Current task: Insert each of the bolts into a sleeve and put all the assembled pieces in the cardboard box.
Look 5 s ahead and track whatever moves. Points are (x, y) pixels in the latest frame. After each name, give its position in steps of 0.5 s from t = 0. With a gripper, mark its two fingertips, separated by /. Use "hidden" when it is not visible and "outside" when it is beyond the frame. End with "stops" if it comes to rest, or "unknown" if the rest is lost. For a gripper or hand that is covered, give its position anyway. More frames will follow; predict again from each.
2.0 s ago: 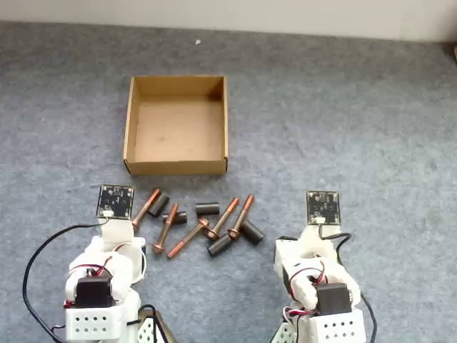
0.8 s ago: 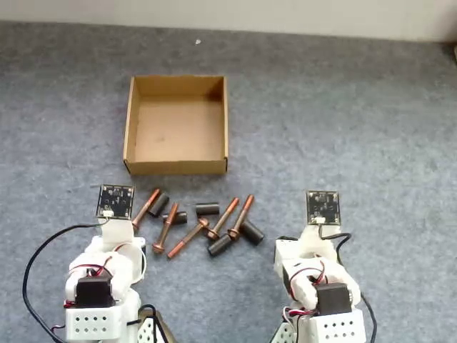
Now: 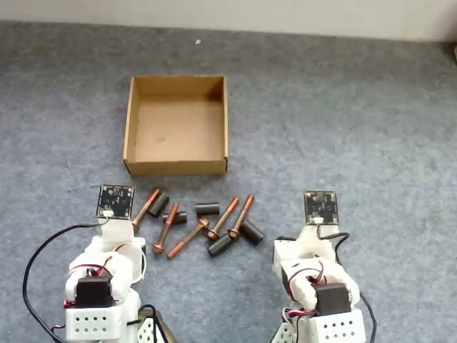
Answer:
left gripper: (121, 244)/(129, 244) (114, 238)/(122, 239) (112, 237)/(120, 237) (113, 238)/(121, 238) (114, 238)/(122, 239) (114, 238)/(122, 239) (114, 238)/(122, 239) (124, 232)/(136, 235) (137, 226)/(153, 231) (149, 219)/(171, 227) (154, 220)/(166, 225)
right gripper: (280, 238)/(291, 238) (291, 231)/(299, 229) (283, 225)/(292, 222) (262, 230)/(275, 221) (241, 239)/(259, 224) (251, 233)/(267, 222) (261, 227)/(275, 220) (268, 224)/(281, 218) (273, 221)/(287, 217) (279, 218)/(294, 215) (281, 218)/(295, 215)

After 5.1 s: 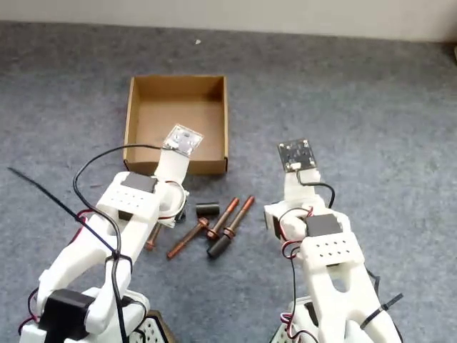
copper bolt: (158, 226) (116, 218) (102, 225) (91, 232) (90, 231) (89, 230) (89, 230) (129, 229) (133, 221) (130, 211) (130, 208)
copper bolt: hidden (144, 210) (144, 210) (144, 210) (144, 210) (144, 210) (144, 210) (144, 210) (149, 202) (151, 199) hidden
left gripper: (154, 221)/(164, 224) (111, 211)/(121, 212) (85, 219)/(100, 219) (66, 225)/(83, 228) (74, 222)/(85, 239) (74, 220)/(86, 242) (73, 228)/(86, 242) (109, 225)/(119, 239) (119, 216)/(127, 233) (123, 205)/(132, 222) (125, 204)/(133, 212)

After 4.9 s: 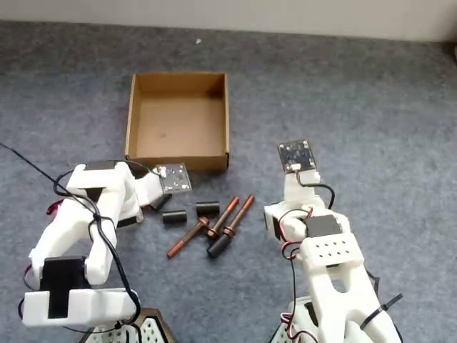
copper bolt: (131, 209) (129, 202) (132, 178) (136, 154) (163, 156) (182, 159) (177, 166) (192, 180) (193, 184) (196, 198) (227, 193)
black sleeve: hidden hidden hidden (237, 193) (213, 196) (193, 198) (192, 200) hidden hidden (197, 202) (227, 193)
left gripper: (126, 205)/(134, 214) (124, 199)/(132, 207) (127, 173)/(138, 175) (131, 146)/(144, 144) (156, 147)/(171, 144) (174, 147)/(192, 145) (169, 151)/(189, 150) (183, 165)/(203, 166) (184, 170)/(203, 172) (164, 161)/(197, 170) (123, 181)/(150, 185)
right gripper: (281, 218)/(295, 215) (281, 218)/(295, 215) (254, 207)/(270, 202) (228, 197)/(244, 189) (205, 202)/(219, 187) (187, 207)/(198, 187) (185, 209)/(198, 190) (186, 210)/(200, 191) (187, 208)/(202, 189) (188, 207)/(204, 188) (217, 194)/(235, 183)

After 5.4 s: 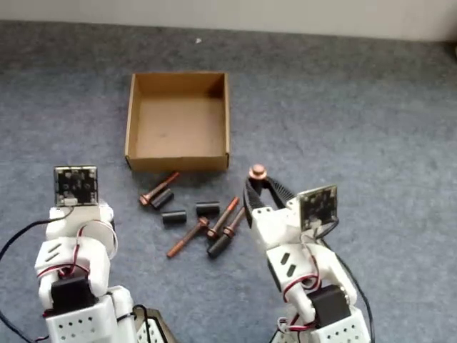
copper bolt: (256, 184) (235, 161) (213, 137) (210, 131) (215, 133) stops
black sleeve: (256, 184) (235, 160) (213, 135) hidden (216, 139) stops
left gripper: (87, 204)/(105, 202) (91, 213)/(110, 211) (94, 222)/(116, 221) (96, 226)/(118, 224) stops
right gripper: (247, 180)/(266, 177) (225, 157)/(244, 153) (204, 133)/(222, 129) (197, 126)/(219, 123) (210, 141)/(233, 137) (228, 185)/(249, 182) (221, 228)/(241, 230) (212, 242)/(230, 248) (214, 243)/(231, 248) (218, 243)/(234, 248) (237, 227)/(252, 230)

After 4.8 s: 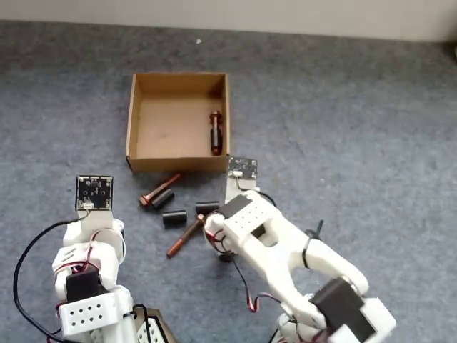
copper bolt: (186, 236) (186, 236) (186, 236) (186, 236) hidden hidden hidden hidden (185, 184) (193, 190) (197, 203)
black sleeve: (228, 250) hidden hidden hidden hidden hidden hidden hidden (198, 223) (198, 222) (199, 216)
left gripper: (96, 226)/(118, 224) (105, 223)/(128, 226) (136, 220)/(157, 231) (165, 220)/(182, 234) (169, 215)/(182, 226) (172, 210)/(183, 217) (173, 198)/(185, 202) (171, 180)/(188, 182) (176, 173)/(196, 174) (183, 178)/(202, 180) (171, 176)/(200, 183)
right gripper: (221, 244)/(236, 247) (256, 205)/(268, 207) (276, 180)/(287, 181) (284, 176)/(295, 176) (282, 180)/(295, 180) (281, 185)/(294, 184) (255, 198)/(269, 192) (213, 218)/(227, 202) (189, 229)/(203, 207) (189, 227)/(204, 203) (190, 222)/(206, 198)

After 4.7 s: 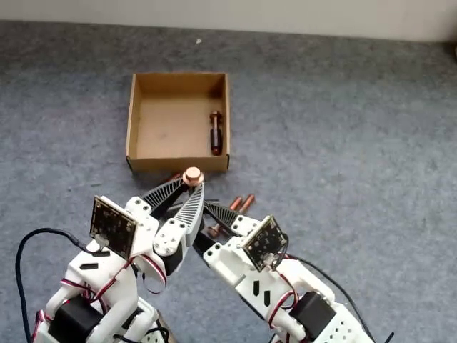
copper bolt: (193, 191) (200, 212) (234, 204) (218, 159) (206, 107) (187, 123) (145, 129) stops
black sleeve: (198, 222) (200, 212) (234, 204) (218, 157) (206, 104) (187, 123) (144, 130) stops
left gripper: (184, 179)/(202, 182) (163, 174)/(199, 184) (112, 196)/(148, 194) (88, 234)/(120, 230) (90, 237)/(125, 234) stops
right gripper: (189, 227)/(204, 202) (191, 219)/(206, 195) (224, 200)/(243, 192) (207, 159)/(226, 152) (196, 103)/(215, 98) (202, 114)/(227, 111) (221, 158)/(242, 149) (207, 216)/(220, 197) (204, 217)/(212, 198) (204, 214)/(210, 199) (206, 209)/(214, 196)

